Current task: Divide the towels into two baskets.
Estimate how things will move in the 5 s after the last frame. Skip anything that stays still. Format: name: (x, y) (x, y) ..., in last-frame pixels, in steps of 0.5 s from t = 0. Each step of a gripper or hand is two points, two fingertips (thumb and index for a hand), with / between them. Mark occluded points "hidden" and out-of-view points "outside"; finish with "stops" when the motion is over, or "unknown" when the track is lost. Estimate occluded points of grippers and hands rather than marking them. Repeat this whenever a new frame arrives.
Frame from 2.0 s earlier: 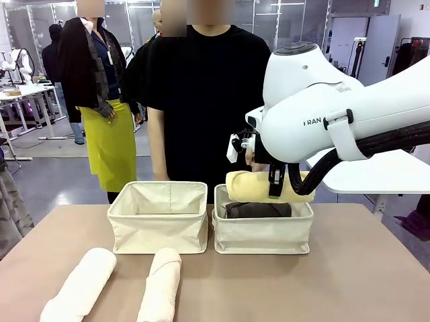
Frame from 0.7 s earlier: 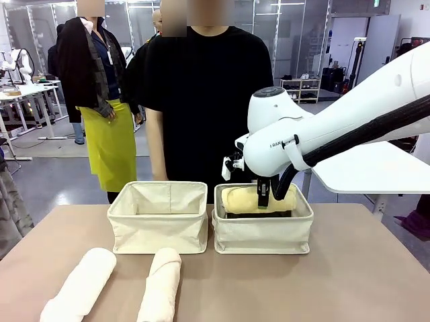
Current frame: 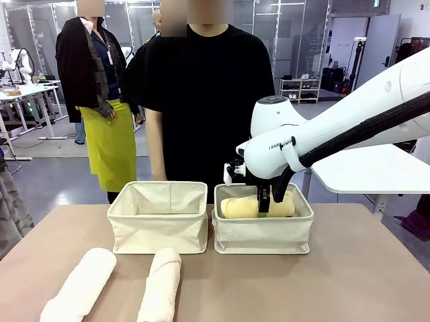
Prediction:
yellow rolled towel: (258, 207) (257, 226) (257, 228) stops
hand on the left: (167, 193)/(163, 205) (166, 193)/(162, 204) (166, 192)/(161, 204) (165, 192)/(161, 203) (166, 193)/(162, 205) (167, 193)/(163, 204) (167, 192)/(163, 203) (167, 192)/(163, 203) (168, 192)/(164, 203) (172, 190)/(167, 202) (192, 191)/(188, 203)
hand on the right: outside outside outside outside (248, 191)/(252, 203) (248, 191)/(252, 203) (248, 191)/(252, 203) (247, 191)/(251, 203) (247, 191)/(251, 203) (244, 186)/(248, 197) (258, 159)/(266, 174)
robot's right gripper: (261, 199)/(261, 216) (260, 194)/(260, 213) (260, 194)/(261, 213) (260, 194)/(261, 213) (260, 191)/(260, 210) (276, 183)/(271, 202) (317, 223)/(304, 234) (409, 219)/(397, 205) outside outside outside

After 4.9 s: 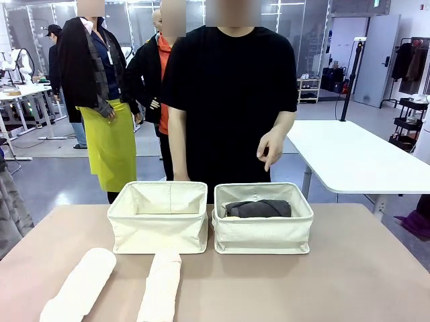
hand on the left: (190, 191)/(185, 203) (202, 191)/(196, 203) (195, 191)/(189, 203) (181, 191)/(175, 203) (174, 190)/(169, 202) stops
hand on the right: (259, 156)/(266, 170) (255, 169)/(265, 191) (255, 168)/(265, 190) (254, 168)/(262, 187) (251, 168)/(260, 187) stops
robot's left gripper: outside outside outside outside outside outside outside (43, 204)/(23, 220) (79, 222)/(50, 226) (87, 244)/(57, 244) (96, 265)/(66, 261)

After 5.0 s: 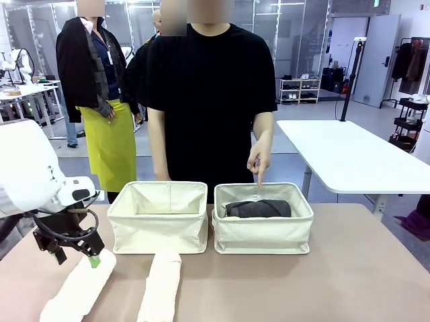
white rolled towel: (79, 289) (79, 289) (79, 289) (79, 289) (79, 289) (78, 286) (79, 266) (82, 219) (140, 166) (189, 165) (217, 168)
robot's left gripper: (96, 265)/(66, 261) (99, 276)/(68, 272) (102, 292)/(71, 288) (96, 292)/(78, 289) (96, 291)/(78, 289) (96, 291)/(78, 289) (91, 273)/(77, 265) (89, 234)/(83, 221) (145, 180)/(145, 162) (190, 179)/(192, 162) (185, 176)/(187, 160)

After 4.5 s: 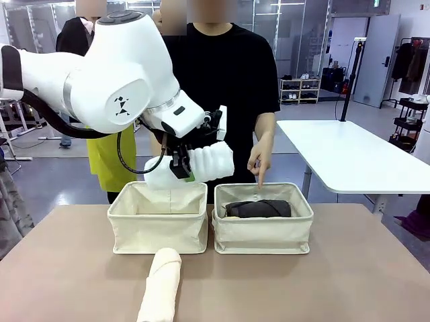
white rolled towel: (189, 165) (217, 168) (246, 171) (274, 174) (269, 190) (270, 196) (268, 199) (265, 203) stops
hand on the left: (172, 189)/(167, 201) (172, 189)/(167, 201) (172, 189)/(167, 201) (171, 189)/(167, 201) (170, 189)/(165, 201) (166, 188)/(161, 201) (164, 189)/(159, 201) stops
hand on the right: (249, 168)/(260, 189) (250, 165)/(260, 186) (251, 163)/(259, 182) (251, 160)/(259, 178) (248, 159)/(253, 172) (243, 184)/(249, 196) (245, 188)/(250, 199) (247, 191)/(252, 202) stops
robot's left gripper: (190, 179)/(192, 162) (185, 176)/(187, 160) (249, 165)/(253, 150) (272, 182)/(277, 170) (269, 198)/(272, 185) (270, 205)/(272, 190) (266, 201)/(269, 180) (268, 200)/(270, 179) (268, 202)/(270, 180) (261, 200)/(263, 179) (233, 191)/(226, 171)

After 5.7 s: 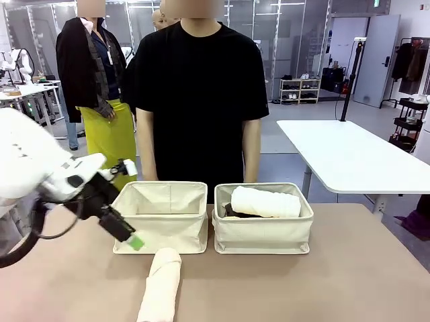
hand on the left: (159, 188)/(154, 201) (160, 185)/(156, 198) (157, 185)/(152, 198) (153, 187)/(149, 200) (154, 187)/(150, 200) (156, 184)/(151, 198) (158, 179)/(153, 195) (160, 174)/(155, 193) (164, 174)/(159, 192) stops
hand on the right: (243, 191)/(248, 203) (241, 190)/(246, 202) (239, 189)/(244, 201) (238, 188)/(242, 201) (239, 189)/(243, 201) (245, 189)/(250, 201) (253, 189)/(258, 201) (261, 188)/(266, 201) (264, 188)/(269, 200) (259, 188)/(263, 200) (246, 190)/(250, 202)
robot's left gripper: (143, 244)/(136, 231) (135, 247)/(130, 234) (104, 232)/(104, 232) outside/(3, 246) outside outside outside outside outside outside (22, 214)/(20, 240)

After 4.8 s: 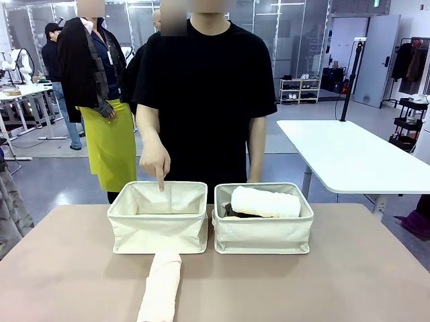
robot's left gripper: outside (67, 211)/(54, 233) (132, 241)/(105, 250) (174, 269)/(142, 271) (171, 280)/(136, 281) (171, 283)/(136, 284) (171, 283)/(136, 283) (178, 284)/(143, 279) (180, 289)/(146, 285) (178, 296)/(154, 293) (170, 294)/(163, 293)

